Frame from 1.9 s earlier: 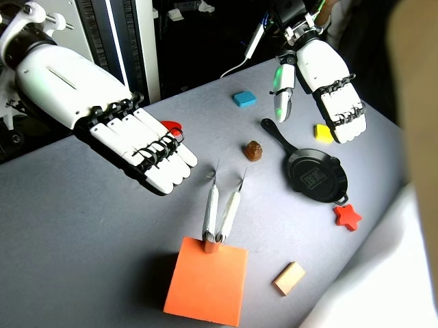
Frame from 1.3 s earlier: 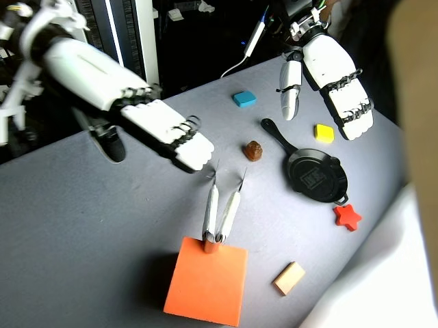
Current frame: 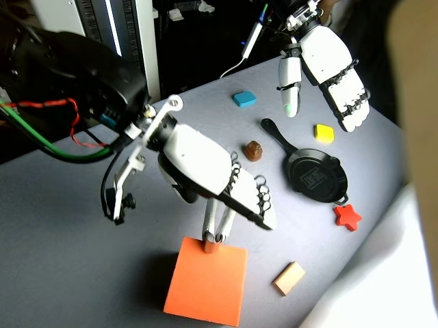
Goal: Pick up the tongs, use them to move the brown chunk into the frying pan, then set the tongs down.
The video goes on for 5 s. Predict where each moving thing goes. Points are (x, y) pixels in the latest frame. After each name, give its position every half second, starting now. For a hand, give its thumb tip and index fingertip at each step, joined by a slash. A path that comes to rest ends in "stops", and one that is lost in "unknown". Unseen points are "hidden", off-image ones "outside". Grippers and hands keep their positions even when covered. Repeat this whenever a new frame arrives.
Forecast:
white-handled metal tongs: (222, 205) (222, 205) (222, 205) (222, 205) (219, 203) (216, 201) (220, 191) (217, 176) (193, 168) (213, 158) (233, 152)
left robot hand: (190, 199)/(270, 208) (189, 206)/(269, 214) (189, 214)/(268, 221) (188, 221)/(268, 228) (194, 219)/(260, 228) (198, 218)/(248, 229) (203, 211)/(242, 222) (200, 198)/(237, 209) (174, 187)/(205, 204) (195, 174)/(221, 192) (217, 164)/(244, 182)
right robot hand: (290, 115)/(348, 130) (289, 116)/(347, 132) (288, 117)/(345, 134) (287, 118)/(343, 136) (287, 118)/(343, 136) (287, 118)/(342, 136) (287, 118)/(342, 136) (287, 118)/(342, 136) (287, 118)/(343, 136) (289, 118)/(346, 134) (292, 118)/(347, 133)

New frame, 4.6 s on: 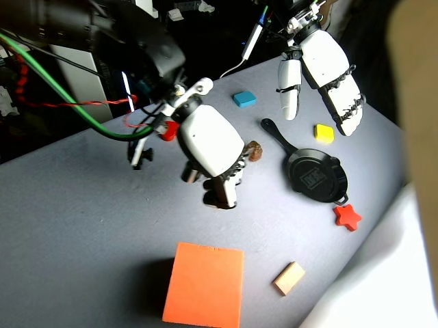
white-handled metal tongs: (218, 156) (236, 151) (238, 151) (240, 150) (239, 151) (241, 149) (240, 148) (237, 150) (241, 154) (241, 152) (236, 143)
brown chunk: (253, 151) hidden hidden hidden hidden hidden hidden hidden hidden hidden (264, 146)
left robot hand: (200, 172)/(226, 190) (222, 163)/(248, 180) (223, 161)/(251, 178) (225, 160)/(253, 177) (223, 160)/(252, 177) (225, 158)/(255, 176) (224, 156)/(256, 176) (219, 159)/(251, 178) (224, 161)/(255, 182) (225, 158)/(244, 175) (223, 145)/(229, 162)
right robot hand: (289, 118)/(346, 134) (292, 118)/(347, 133) (297, 118)/(352, 131) (301, 118)/(357, 129) (309, 116)/(364, 124) (314, 113)/(366, 118) (322, 104)/(372, 101) (326, 97)/(374, 90) (326, 96)/(375, 89) stops

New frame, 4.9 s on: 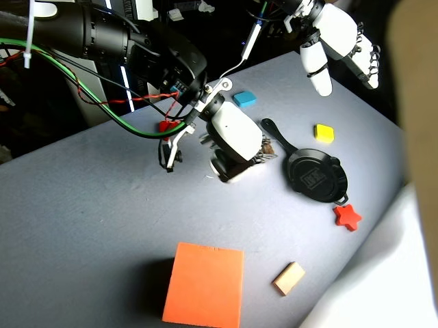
white-handled metal tongs: (238, 145) (227, 135) (248, 150) (269, 165) (281, 175) (258, 164) (234, 154) (208, 160) (211, 176) (219, 191) (211, 180)
brown chunk: (266, 148) (257, 141) hidden hidden hidden hidden hidden (307, 174) stops
left robot hand: (226, 147)/(231, 164) (213, 135)/(220, 152) (233, 148)/(243, 167) (253, 162)/(266, 182) (264, 170)/(280, 191) (238, 159)/(259, 181) (212, 149)/(238, 171) (185, 155)/(214, 178) (187, 174)/(216, 197) (181, 186)/(225, 207) (176, 179)/(227, 199)
right robot hand: (326, 94)/(373, 87) (326, 94)/(372, 87) (325, 95)/(372, 88) (324, 96)/(372, 89) (320, 98)/(369, 92) (308, 105)/(358, 107) (295, 112)/(346, 121) (283, 119)/(332, 135) (272, 122)/(322, 144) (273, 123)/(327, 147) (267, 122)/(318, 145)

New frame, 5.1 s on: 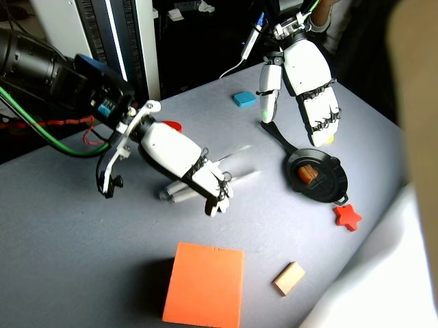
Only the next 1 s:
left robot hand: (175, 178)/(227, 197) (164, 189)/(210, 193) (126, 187)/(166, 171)
right robot hand: (266, 122)/(316, 145) (273, 118)/(311, 137) (274, 118)/(287, 126)

